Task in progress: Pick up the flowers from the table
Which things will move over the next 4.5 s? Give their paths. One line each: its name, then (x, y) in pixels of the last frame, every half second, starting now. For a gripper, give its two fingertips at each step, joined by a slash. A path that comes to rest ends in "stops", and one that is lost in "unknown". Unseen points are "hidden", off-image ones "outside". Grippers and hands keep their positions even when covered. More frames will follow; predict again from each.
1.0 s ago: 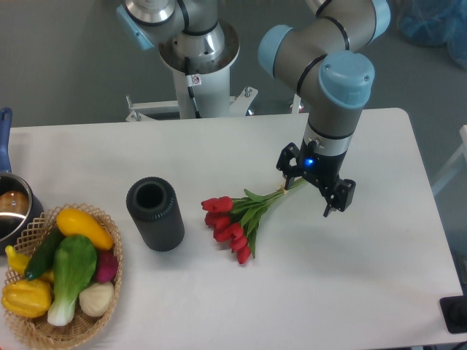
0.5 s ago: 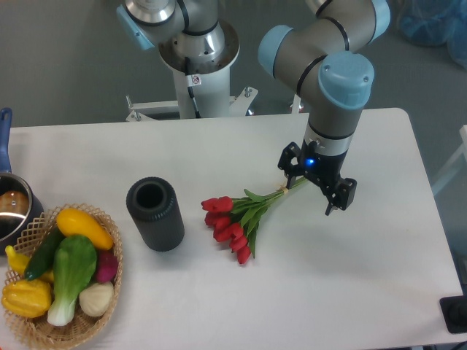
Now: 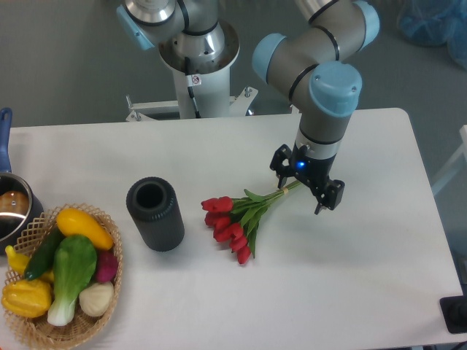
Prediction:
bunch of red tulips: (248, 212) (248, 212) (248, 212) (248, 212) (248, 212) (247, 210) (252, 207) (264, 207) (282, 210) (299, 219)
gripper: (316, 211)/(282, 187) (298, 201)/(267, 177) (269, 203)/(242, 177) (250, 214)/(223, 189) (249, 218)/(224, 192) (245, 215)/(227, 196) (245, 205)/(242, 202) (257, 202)/(257, 202) (276, 202)/(276, 202) (297, 211)/(297, 211)

